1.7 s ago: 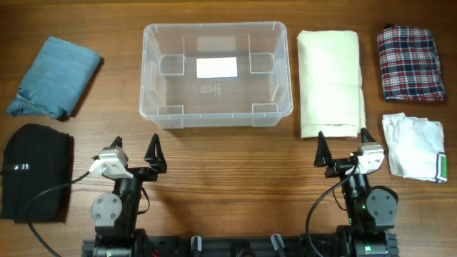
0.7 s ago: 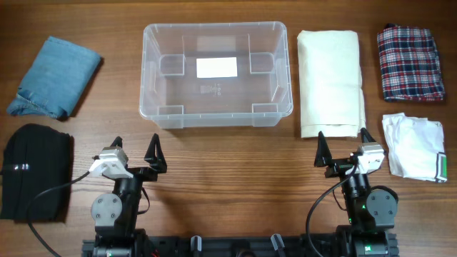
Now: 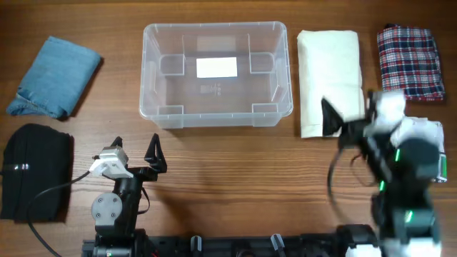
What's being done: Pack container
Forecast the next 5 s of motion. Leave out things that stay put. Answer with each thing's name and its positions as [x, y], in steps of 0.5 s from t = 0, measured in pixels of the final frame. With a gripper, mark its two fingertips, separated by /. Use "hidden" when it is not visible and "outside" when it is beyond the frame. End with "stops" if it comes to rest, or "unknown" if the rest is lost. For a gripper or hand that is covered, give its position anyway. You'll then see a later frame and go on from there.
folded cream cloth: [331, 84] [331, 84] [331, 84] [331, 84] [326, 84] [337, 76] [339, 56] [249, 48] [213, 47] [215, 52] [216, 70]
robot's right gripper: [320, 98]/[363, 89] [362, 49]/[399, 52] [347, 80]/[371, 85] [339, 87]/[360, 93] [332, 82]/[338, 84] [335, 85]/[335, 85] [341, 42]/[342, 41] [243, 36]/[243, 33] [210, 34]/[210, 32] [216, 42]/[216, 40] [213, 66]/[207, 32]

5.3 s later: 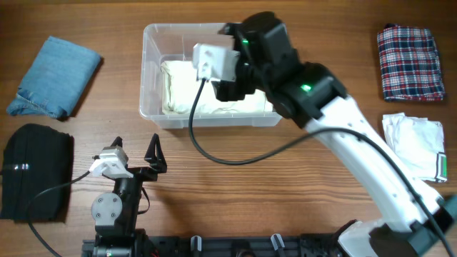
folded plaid cloth: [410, 64] [410, 64] [410, 64] [410, 64] [410, 64] [399, 54] [388, 44] [327, 41] [193, 49] [178, 50] [167, 53]
robot's right gripper: [212, 81]/[219, 37] [306, 29]/[349, 12] [424, 42]/[451, 60] [446, 72]/outside [434, 82]/[455, 102] [409, 70]/[419, 78] [397, 76]/[398, 77] [337, 19]/[339, 19] [204, 39]/[207, 37] [176, 44]/[179, 42] [159, 49]/[161, 47]

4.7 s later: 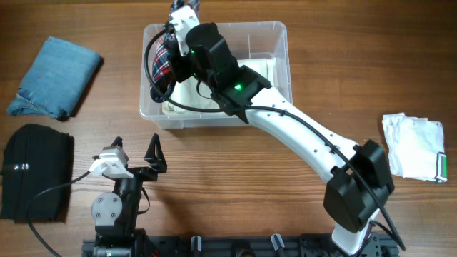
folded plaid cloth: [171, 51] [163, 55] [172, 69] [187, 77] [197, 77] stops
white garment with green patch: [415, 147] [415, 147] [415, 147] [415, 147] [415, 147] [415, 147] [415, 147] [415, 147] [415, 147] [407, 142] [390, 129]
robot's right gripper: [168, 45]/[170, 43] [156, 51]/[159, 49] [152, 70]/[167, 56] [171, 59]/[197, 37] [234, 57]/[266, 49] [419, 94]/[444, 128] [408, 127]/[426, 156] [450, 151]/outside [433, 148]/[450, 180] [435, 151]/[454, 183] [414, 138]/[417, 154]

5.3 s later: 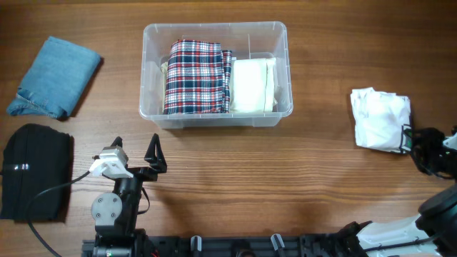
white garment with green patch: [382, 121] [373, 115] [373, 115] [368, 100] [362, 86] [343, 72] [270, 64] [198, 55] [190, 57] [182, 60] [174, 62]
robot's right gripper: [404, 132]/[409, 148] [381, 131]/[390, 149] [384, 120]/[400, 138] [377, 112]/[382, 118] [368, 113]/[369, 114] [355, 60]/[356, 60] [264, 38]/[264, 38] [210, 52]/[210, 52] [200, 57]/[201, 57] [196, 33]/[198, 33] [173, 54]/[174, 55]

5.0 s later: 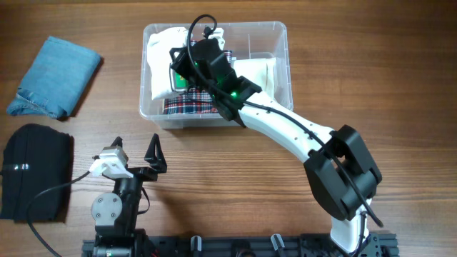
white garment with green patch: [174, 62] [177, 66] [181, 70] stops
robot's right gripper: [173, 54]/[174, 55] [171, 52]/[187, 66] [211, 40]/[242, 43] [194, 51]/[195, 51] [191, 71]/[191, 71] [172, 66]/[172, 65] [170, 82]/[171, 81] [228, 8]/[267, 3] [375, 26]/[406, 49] [399, 42]/[430, 68] [399, 41]/[430, 68]

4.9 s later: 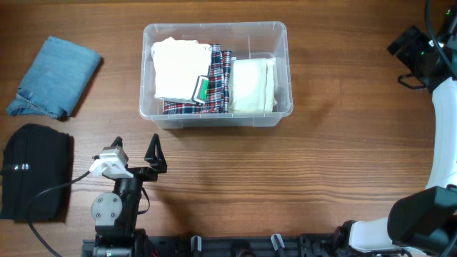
robot's left gripper: [122, 137]/[156, 134] [122, 137]/[156, 134] [123, 130]/[158, 131] [95, 113]/[137, 102] [92, 112]/[133, 101] [78, 140]/[117, 121] [44, 180]/[81, 149] [60, 162]/[102, 142] [34, 161]/[76, 155] [45, 162]/[86, 163] [26, 170]/[63, 180]

